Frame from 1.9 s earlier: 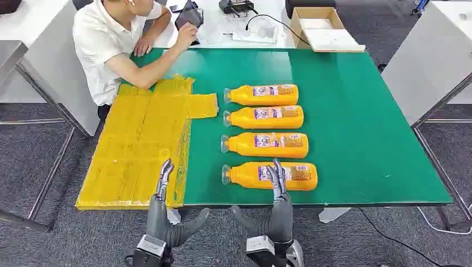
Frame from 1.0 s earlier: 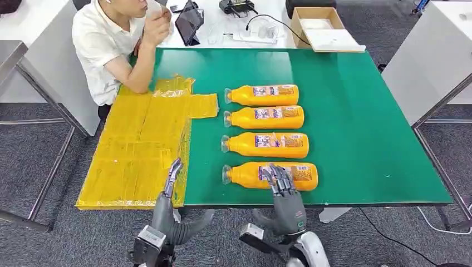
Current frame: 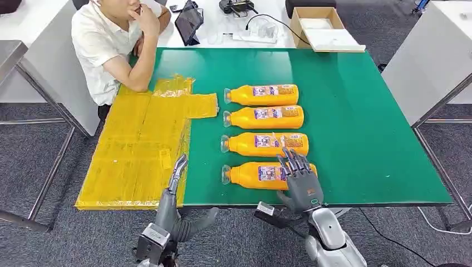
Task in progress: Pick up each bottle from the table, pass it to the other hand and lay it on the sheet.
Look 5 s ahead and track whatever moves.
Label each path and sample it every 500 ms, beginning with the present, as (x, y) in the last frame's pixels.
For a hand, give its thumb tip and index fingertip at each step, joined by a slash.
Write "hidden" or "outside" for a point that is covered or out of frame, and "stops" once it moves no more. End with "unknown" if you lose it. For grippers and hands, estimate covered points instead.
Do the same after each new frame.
orange bottle: (271, 176) (271, 176) (271, 176) (271, 172) (271, 169) (270, 168) (264, 171) (260, 170) (257, 166) (221, 179) (196, 188)
left robot hand: (216, 209)/(186, 155) (215, 209)/(184, 156) (216, 209)/(186, 155) (217, 210)/(187, 155) (218, 210)/(188, 156) (218, 209)/(188, 155) (214, 204)/(181, 152) (207, 198)/(178, 155) (208, 199)/(184, 159) (213, 201)/(192, 157) (212, 199)/(200, 161)
right robot hand: (279, 193)/(279, 156) (273, 191)/(274, 153) (274, 196)/(280, 159) (276, 192)/(281, 156) (278, 188)/(281, 154) (280, 187)/(280, 155) (279, 189)/(276, 159) (273, 190)/(272, 158) (266, 187)/(270, 154) (236, 202)/(236, 165) (213, 214)/(210, 174)

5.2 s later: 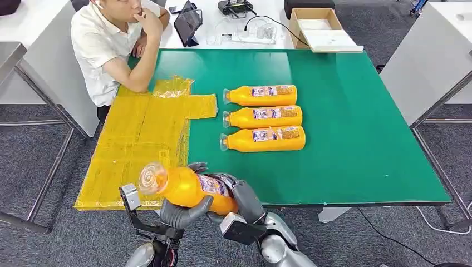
orange bottle: (194, 188) (188, 192) (194, 192) (182, 179) (177, 173) (167, 161) (155, 159) (144, 157) stops
orange bottle: (264, 139) (264, 139) (264, 139) (264, 139) (264, 139) (264, 139) (264, 139) (264, 139) (265, 139) (267, 142) (272, 163)
left robot hand: (211, 198)/(204, 164) (198, 198)/(193, 170) (213, 198)/(188, 173) (201, 189)/(177, 159) (197, 181)/(175, 153) (180, 176)/(176, 143) (178, 172)/(175, 138) (176, 169)/(175, 132) (182, 166)/(172, 123) (189, 153)/(158, 105) (170, 152)/(131, 98)
right robot hand: (209, 215)/(206, 175) (206, 236)/(202, 176) (243, 215)/(255, 148) (322, 187)/(327, 124) (323, 188)/(330, 125) (327, 187)/(334, 124) (317, 180)/(323, 123) (308, 172)/(313, 122) (304, 171)/(310, 123) (302, 172)/(310, 125) (274, 185)/(292, 144)
human hand on the left: (135, 15)/(143, 10) (142, 15)/(146, 11) (147, 16)/(150, 12) (147, 18)/(151, 13) (148, 18)/(153, 14) (150, 19)/(155, 15) (152, 21)/(157, 15) (154, 22)/(160, 16) (180, 58)/(187, 51) (221, 153)/(231, 145) (222, 166)/(232, 162)

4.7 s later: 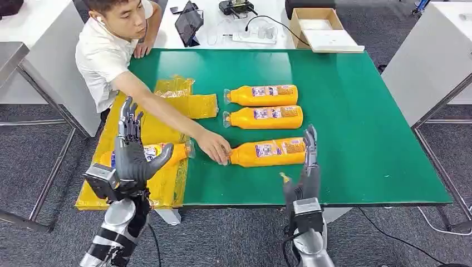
orange bottle: (145, 159) (145, 159) (142, 156) (152, 124) (165, 83) stops
orange bottle: (269, 153) (274, 170) (274, 170) (274, 167) (274, 163) (273, 159) (272, 160) (265, 144) (256, 132) (201, 164) (189, 167)
left robot hand: (170, 145)/(131, 98) (170, 157)/(132, 98) (175, 160)/(136, 99) (180, 164)/(145, 102) (186, 168)/(156, 105) (189, 166)/(163, 102) (186, 159)/(158, 102) (186, 162)/(162, 120) (196, 175)/(178, 133) (207, 186)/(187, 131) (203, 183)/(197, 139)
right robot hand: (282, 175)/(308, 130) (269, 193)/(282, 153) (278, 189)/(282, 151) (284, 184)/(287, 147) (287, 178)/(293, 144) (292, 175)/(293, 147) (291, 177)/(292, 150) (276, 167)/(289, 139) (258, 160)/(284, 130) (219, 190)/(231, 152) (202, 211)/(214, 158)
human hand on the left: (220, 162)/(229, 159) (224, 169)/(234, 164) (177, 165)/(193, 158) (169, 117)/(184, 114) (173, 48)/(185, 46) (137, 13)/(147, 4) (163, 55)/(170, 47) (180, 101)/(186, 94) (182, 114)/(188, 109) stops

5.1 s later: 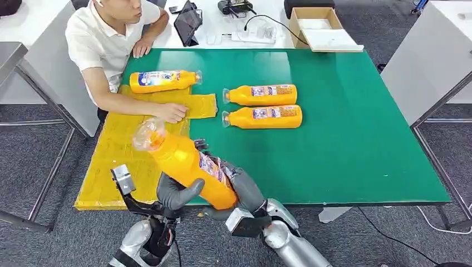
orange bottle: (189, 165) (194, 178) (183, 177) (163, 166) (156, 160) (159, 156) (160, 155) (160, 155) (160, 153) (158, 142) (157, 131)
orange bottle: (265, 117) (265, 117) (265, 117) (265, 117) (265, 117) (265, 117) (266, 124) (267, 134) (268, 144) (268, 154) (267, 164)
left robot hand: (201, 181)/(199, 141) (203, 193)/(200, 154) (193, 192)/(186, 154) (174, 183)/(161, 147) (168, 177)/(158, 142) (170, 173)/(168, 138) (175, 163)/(168, 126) (180, 150)/(160, 109) (184, 140)/(152, 94) (179, 140)/(146, 90) (174, 141)/(139, 85)
right robot hand: (200, 214)/(213, 159) (207, 231)/(214, 166) (234, 238)/(244, 166) (273, 238)/(294, 162) (284, 232)/(308, 158) (277, 222)/(299, 153) (274, 217)/(294, 151) (273, 215)/(293, 152) (272, 212)/(290, 152) (272, 201)/(286, 149) (272, 190)/(282, 146)
human hand on the left: (181, 114)/(187, 109) (181, 114)/(187, 109) (181, 114)/(188, 109) (181, 114)/(189, 109) (181, 114)/(189, 109) (181, 114)/(188, 109) (191, 122)/(199, 119) (207, 136)/(219, 134) (215, 146)/(230, 146) (194, 141)/(211, 140) (172, 136)/(191, 134)

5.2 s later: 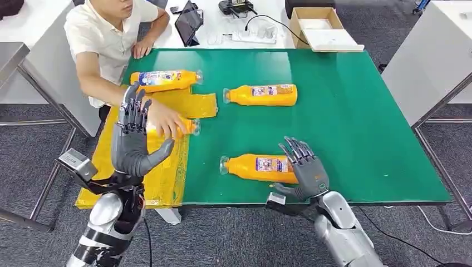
orange bottle: (156, 127) (157, 115) (157, 104) (157, 100) stops
orange bottle: (267, 168) (267, 166) (267, 164) (267, 163) (268, 164) (266, 165) (261, 167) (256, 169) (255, 158) (246, 159) (223, 169)
left robot hand: (172, 141)/(136, 83) (176, 144)/(142, 86) (180, 146)/(148, 89) (190, 149)/(164, 89) (199, 146)/(178, 85) (200, 148)/(177, 87) (196, 153)/(170, 93) (192, 158)/(162, 99) (181, 168)/(149, 111) (190, 195)/(169, 140) (198, 202)/(178, 145)
right robot hand: (271, 185)/(280, 145) (277, 182)/(284, 144) (282, 179)/(288, 143) (288, 179)/(290, 146) (292, 181)/(291, 150) (290, 183)/(289, 152) (286, 185)/(284, 153) (282, 187)/(279, 154) (279, 179)/(280, 144) (270, 185)/(276, 146) (250, 195)/(254, 154)
human hand on the left: (164, 134)/(184, 131) (158, 138)/(173, 135) (151, 142)/(163, 139) (145, 145)/(154, 143) (144, 146)/(153, 144) (143, 146)/(153, 143) (142, 146)/(152, 143) (140, 146)/(150, 143) (138, 144)/(148, 141) (138, 134)/(147, 135) (162, 95)/(170, 95)

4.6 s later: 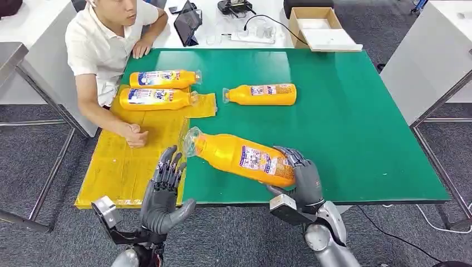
orange bottle: (243, 159) (218, 171) (189, 183) (174, 188) (171, 187) (169, 184) (167, 182) (165, 177) (163, 172) (164, 167) (165, 162)
left robot hand: (193, 201)/(174, 147) (200, 202)/(179, 144) (204, 204)/(184, 142) (203, 204)/(190, 143) (196, 203)/(188, 148) (188, 200)/(181, 153) (179, 197)/(174, 158) (176, 193)/(171, 158) (177, 187)/(171, 153) (184, 181)/(173, 143) (191, 176)/(175, 133)
right robot hand: (268, 187)/(274, 147) (245, 197)/(249, 156) (221, 209)/(223, 165) (208, 214)/(207, 169) (225, 212)/(229, 164) (257, 207)/(269, 156) (289, 202)/(309, 147) (294, 196)/(312, 142) (283, 189)/(295, 140) (280, 187)/(291, 142) (277, 186)/(286, 144)
human hand on the left: (139, 131)/(147, 134) (167, 86)/(175, 85) (185, 62)/(193, 58) (193, 71)/(201, 67) (200, 75)/(209, 72) (205, 74)/(214, 72) (210, 74)/(220, 73) (212, 74)/(223, 73) (213, 76)/(224, 76) (219, 89)/(231, 88) (225, 103)/(237, 100)

